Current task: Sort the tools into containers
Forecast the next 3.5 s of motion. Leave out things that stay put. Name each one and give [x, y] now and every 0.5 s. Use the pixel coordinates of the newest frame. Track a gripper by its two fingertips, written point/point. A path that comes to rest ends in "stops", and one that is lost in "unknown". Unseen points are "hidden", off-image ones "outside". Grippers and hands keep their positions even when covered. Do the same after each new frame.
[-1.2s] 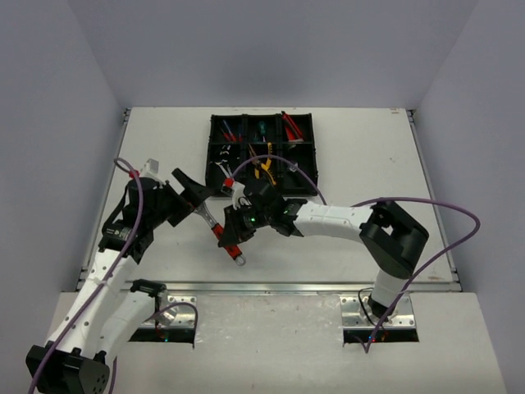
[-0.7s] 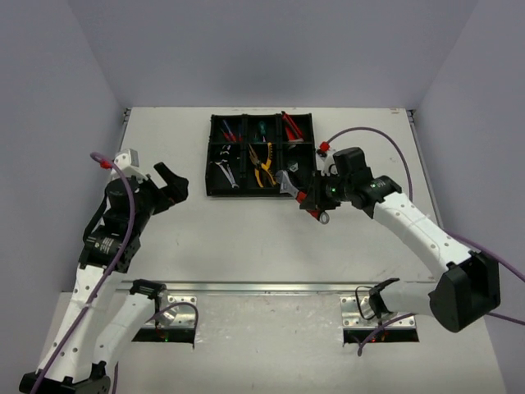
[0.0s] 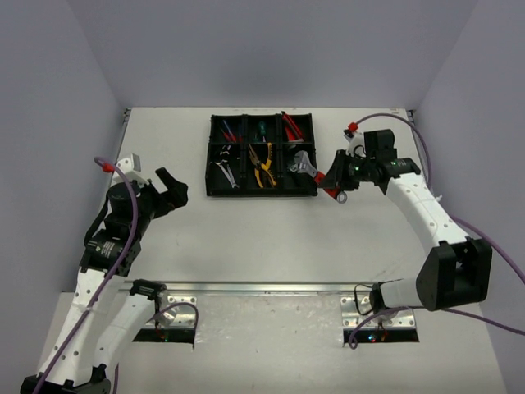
red-handled adjustable wrench: [318, 176] [313, 166] [309, 176] [307, 179] stops
robot's left gripper: [156, 193]/[186, 186] [155, 194]/[185, 187] [156, 194]/[186, 187] [156, 194]/[186, 187] [157, 194]/[187, 187] [140, 189]/[172, 179] [114, 190]/[149, 183] [117, 191]/[153, 184]
robot's right gripper: [320, 185]/[322, 186] [312, 174]/[314, 175] [308, 182]/[310, 182] [303, 177]/[314, 179] [307, 166]/[329, 170] [340, 178]/[369, 177] [370, 218]/[403, 219] [374, 220]/[408, 222]

